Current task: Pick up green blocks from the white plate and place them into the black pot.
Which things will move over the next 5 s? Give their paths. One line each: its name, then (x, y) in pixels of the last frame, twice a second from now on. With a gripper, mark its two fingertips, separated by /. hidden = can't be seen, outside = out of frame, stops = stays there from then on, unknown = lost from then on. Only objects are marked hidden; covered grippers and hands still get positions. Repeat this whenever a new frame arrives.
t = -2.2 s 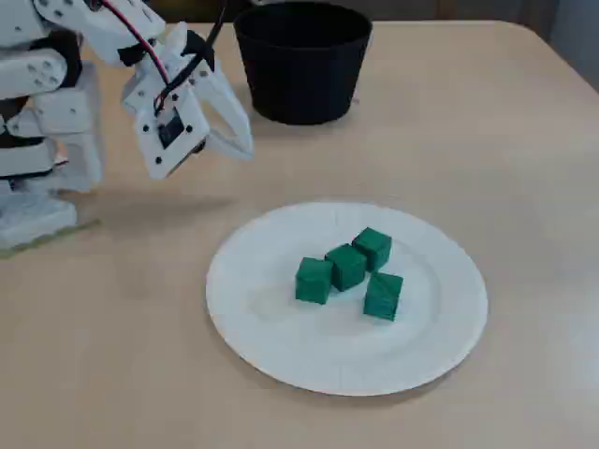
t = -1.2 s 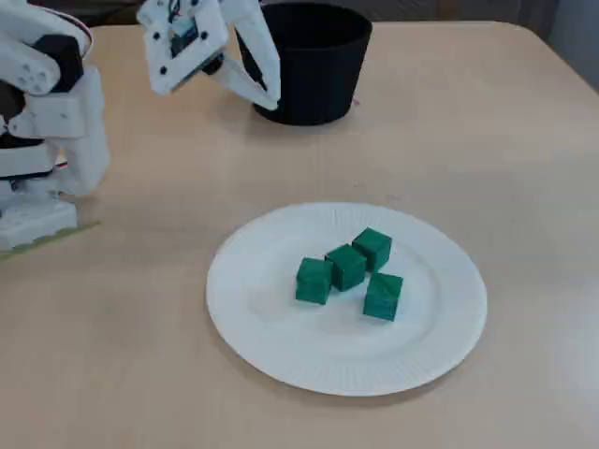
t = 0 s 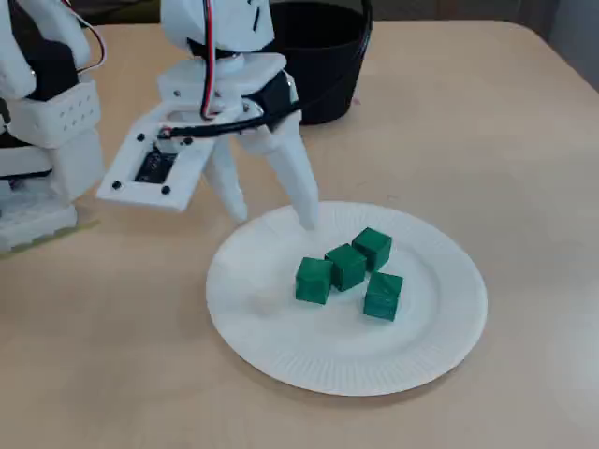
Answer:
green block: (314, 281) (314, 281) (314, 281) (322, 284) (344, 246) (391, 75) hidden hidden hidden hidden hidden
green block: (383, 297) (383, 297) (383, 297) (391, 299) (400, 301) stops
gripper: (246, 222)/(306, 230) (261, 252)/(323, 269) (283, 268)/(347, 285) (307, 291)/(371, 307) (328, 291)/(350, 296) outside outside (319, 1)/outside outside (284, 170)/(284, 170) (313, 256)/(392, 264)

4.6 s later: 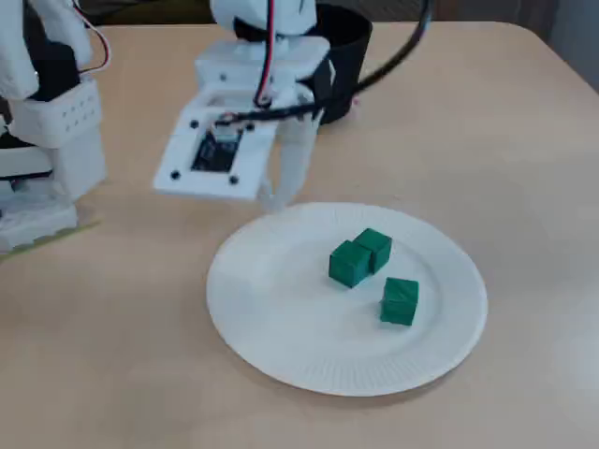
green block: (400, 301) (400, 301) hidden hidden hidden hidden hidden hidden (310, 3) hidden hidden
gripper: (276, 205)/(277, 205) (319, 266)/(399, 277) (363, 286)/(447, 298) (385, 312)/(440, 323) (429, 279)/(456, 280) outside outside outside (307, 15)/(323, 4) outside (331, 25)/(331, 25)

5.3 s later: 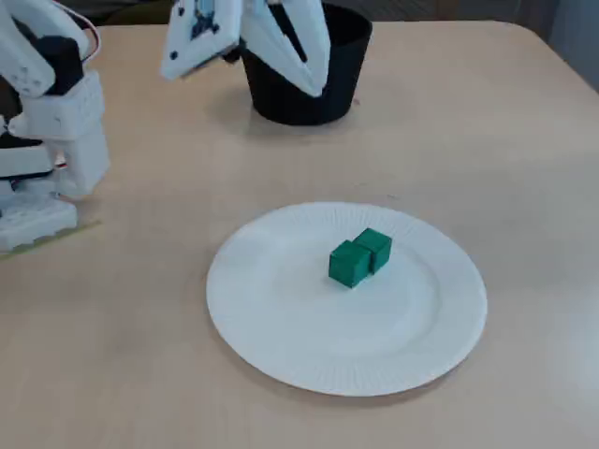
gripper: (322, 91)/(322, 91) (326, 175)/(346, 176) (339, 215)/(392, 234) (350, 237)/(405, 258) (364, 262)/(404, 277) (414, 239)/(436, 241) outside outside outside outside outside

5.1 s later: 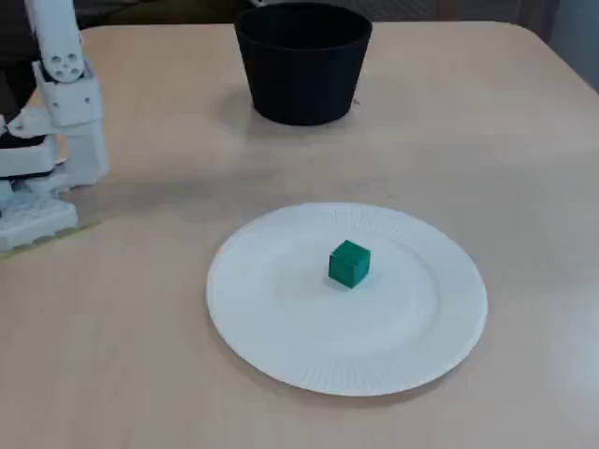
green block: (349, 264) (349, 264) (349, 264) (348, 263) (355, 259) (388, 210) (463, 5) (409, 22) (355, 38) (300, 55) hidden
gripper: outside (373, 138)/(373, 138) (321, 225)/(343, 231) (319, 246)/(380, 272) (325, 278)/(343, 288) (368, 264)/(389, 269) (467, 32)/(488, 14) outside outside outside outside

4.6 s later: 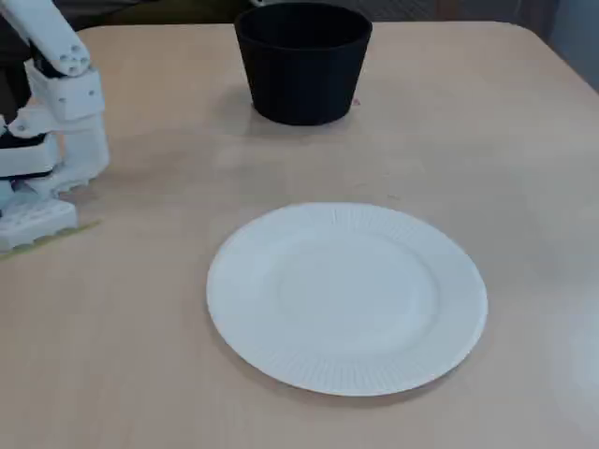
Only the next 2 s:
gripper: outside outside (262, 105)/(262, 105) (240, 158)/(240, 158) (239, 159)/(239, 159)

